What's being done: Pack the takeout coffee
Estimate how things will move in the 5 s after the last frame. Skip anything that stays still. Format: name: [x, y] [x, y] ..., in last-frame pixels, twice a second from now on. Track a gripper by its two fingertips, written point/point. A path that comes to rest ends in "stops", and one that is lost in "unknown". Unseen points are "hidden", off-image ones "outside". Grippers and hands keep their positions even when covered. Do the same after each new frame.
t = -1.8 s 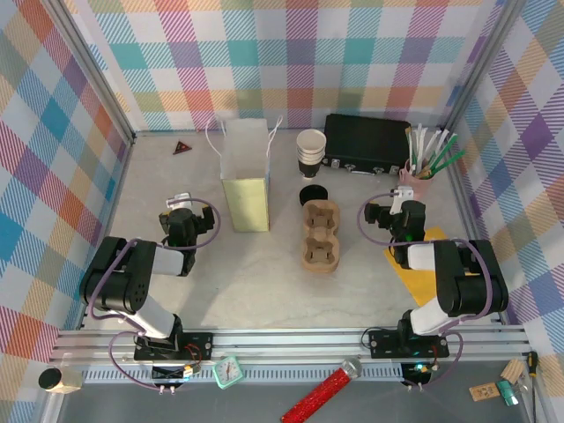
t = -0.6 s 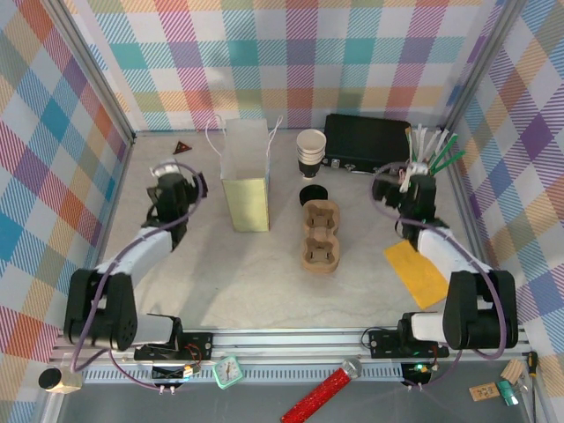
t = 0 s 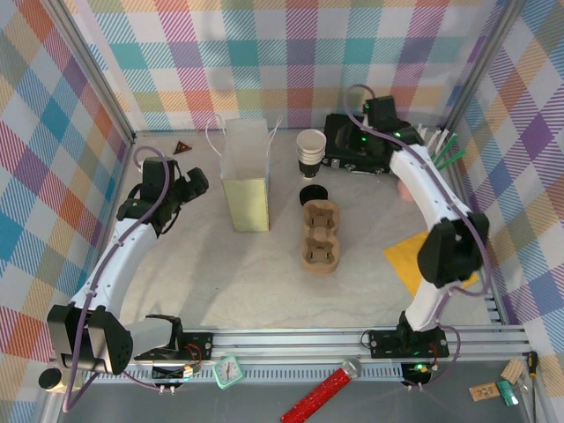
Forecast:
black paper coffee cup: [311, 146] [311, 146] [311, 142] [311, 137] [311, 132] [327, 167] [344, 201] [357, 230] stops
robot's left gripper: [168, 195]/[197, 179] [172, 198]/[201, 183] [173, 199]/[202, 184] [173, 199]/[202, 184] [176, 200]/[205, 185] [191, 183]/[222, 171] [217, 180]/[250, 174] [221, 182]/[254, 177] [219, 184]/[253, 179] [208, 185]/[243, 179] [196, 191]/[231, 184]
robot's right gripper: [344, 139]/[362, 144] [324, 139]/[332, 141] [322, 143]/[328, 145] [324, 141]/[325, 142] [327, 127]/[328, 127] [361, 133]/[361, 133] [374, 207]/[374, 207] [375, 224]/[376, 224] [370, 221]/[382, 225] [350, 179]/[360, 182] [318, 187]/[326, 189]

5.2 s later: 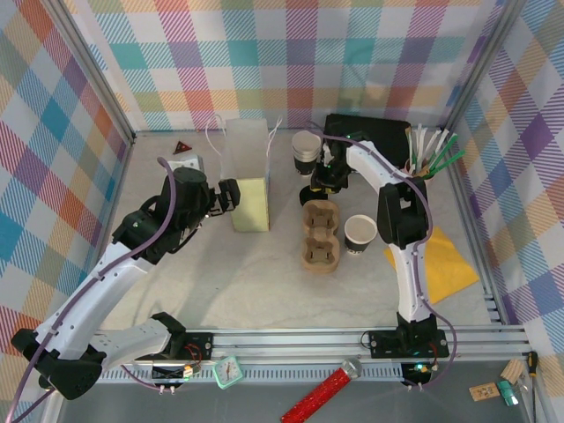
black plastic lid: [314, 195] [315, 191] [318, 191] [318, 190] [317, 190] [316, 190] [316, 190] [316, 190] [316, 190] [320, 186] [328, 180]
black plastic lid: [314, 197] [315, 192] [318, 193] [318, 192] [317, 192] [316, 192] [316, 192] [316, 192] [316, 191] [320, 188] [328, 181]
robot's left gripper: [195, 193]/[230, 186] [193, 193]/[229, 186] [193, 193]/[229, 187] [194, 194]/[230, 188] [195, 194]/[231, 188] [195, 194]/[231, 188] [197, 193]/[233, 187] [210, 170]/[246, 165] [215, 166]/[251, 162] stops
robot's right gripper: [314, 190]/[323, 192] [313, 192]/[322, 194] [316, 185]/[327, 187] [323, 187]/[334, 188] [324, 192]/[331, 193] [327, 191]/[328, 191] [328, 180]/[331, 181] [326, 182]/[336, 185] [324, 191]/[334, 194] [331, 191]/[332, 192] [340, 175]/[342, 176]

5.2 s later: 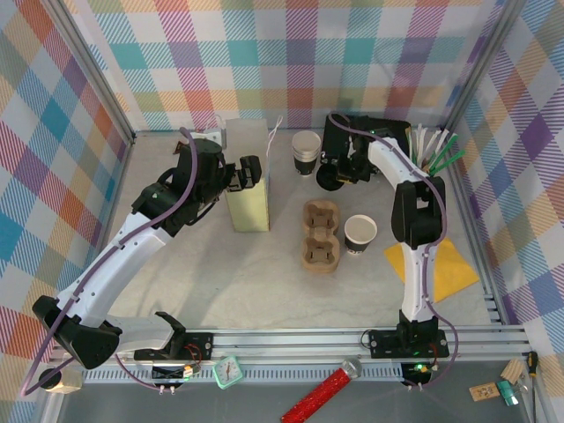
black plastic lid: [330, 177] [340, 184] [342, 185] [344, 178] [346, 169] [349, 160] [359, 144] [358, 139] stops
black plastic lid: [330, 179] [340, 185] stops
robot's left gripper: [218, 167]/[253, 163] [217, 170]/[253, 166] [217, 171]/[253, 167] [217, 171]/[253, 167] [223, 171]/[257, 167] [266, 155]/[296, 149] [324, 148]/[339, 135] [344, 139]/[351, 123] [355, 149]/[363, 133] stops
robot's right gripper: [342, 180]/[344, 180] [351, 186]/[360, 188] [353, 186]/[358, 187] [354, 184]/[356, 185] [356, 177]/[356, 178] [359, 166]/[359, 166] [365, 149]/[366, 150] stops

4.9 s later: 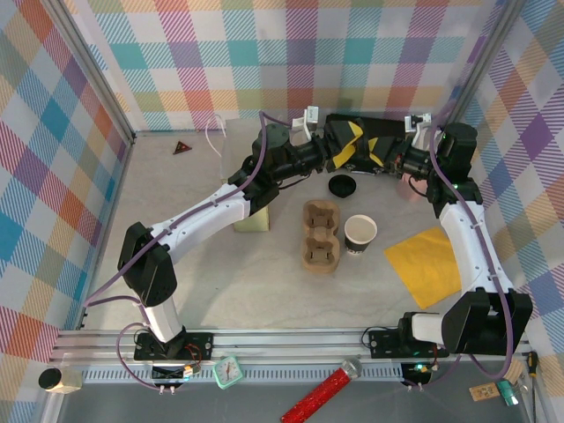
black plastic lid: [361, 139] [363, 142] [364, 144] [360, 148] [357, 154] [356, 140] [355, 120] [350, 110] stops
robot's left gripper: [354, 149]/[362, 133] [354, 150]/[362, 135] [357, 152]/[364, 137] [358, 154]/[365, 140] [354, 159]/[364, 145] [344, 157]/[355, 144] [332, 138]/[337, 122] [342, 132]/[345, 114] [345, 120]/[343, 100] stops
robot's right gripper: [364, 146]/[364, 146] [364, 144]/[365, 149] [362, 145]/[364, 153] [359, 148]/[360, 157] [359, 153]/[359, 154] [359, 153]/[360, 154] [361, 125]/[360, 126] [352, 113]/[351, 114] stops

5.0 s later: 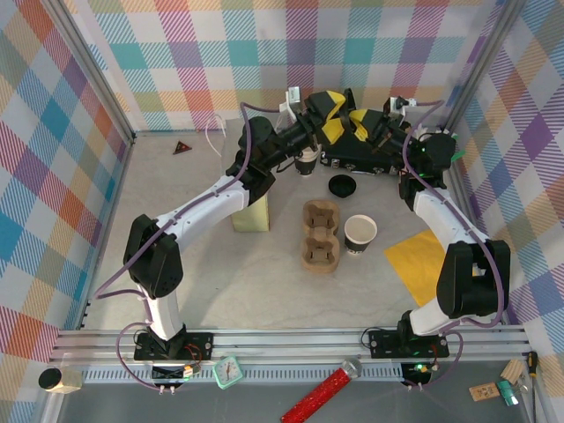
black plastic lid: [348, 110] [348, 112] [348, 117] [352, 127] [351, 151] [350, 162] [350, 163] [349, 163] [347, 165] [343, 169] [340, 170]
robot's left gripper: [344, 118]/[342, 98] [345, 119]/[343, 101] [340, 119]/[339, 101] [311, 133]/[325, 119] [326, 137]/[345, 132] [327, 157]/[343, 153] [339, 162]/[344, 161] [337, 163]/[341, 162] [337, 163]/[340, 163] [329, 171]/[332, 170] [327, 173]/[330, 173]
robot's right gripper: [350, 116]/[349, 117] [349, 117]/[346, 121] [346, 125]/[345, 126] [354, 135]/[355, 137] [360, 160]/[363, 161] [361, 164]/[363, 165] [358, 164]/[364, 168] [362, 164]/[370, 167] [358, 164]/[372, 168] [358, 163]/[371, 164] [355, 168]/[365, 168]

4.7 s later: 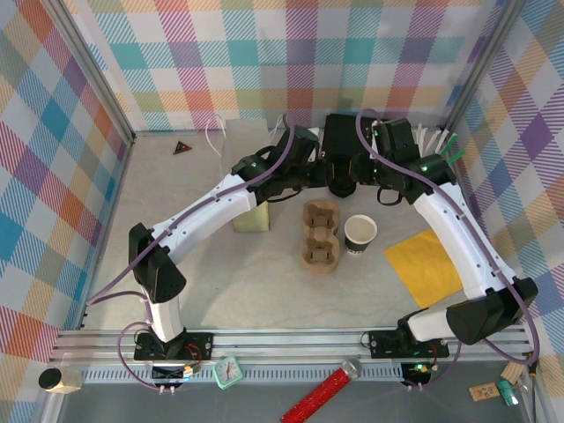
black plastic lid: [341, 171] [340, 170] [339, 170] [340, 167] [338, 150] [336, 132] [335, 118] stops
robot's left gripper: [327, 173]/[330, 172] [326, 173]/[329, 173] [327, 171]/[330, 171] [322, 172]/[337, 172] [302, 148]/[326, 142] [308, 121]/[320, 109] [320, 119]/[328, 107] [325, 112]/[333, 102] [328, 110]/[335, 101] [328, 112]/[334, 104] [325, 117]/[335, 111]
robot's right gripper: [356, 168]/[368, 169] [352, 169]/[363, 169] [352, 172]/[359, 172] [354, 174]/[355, 174] [349, 170]/[349, 170] [336, 131]/[336, 132] [332, 125]/[332, 126] stops

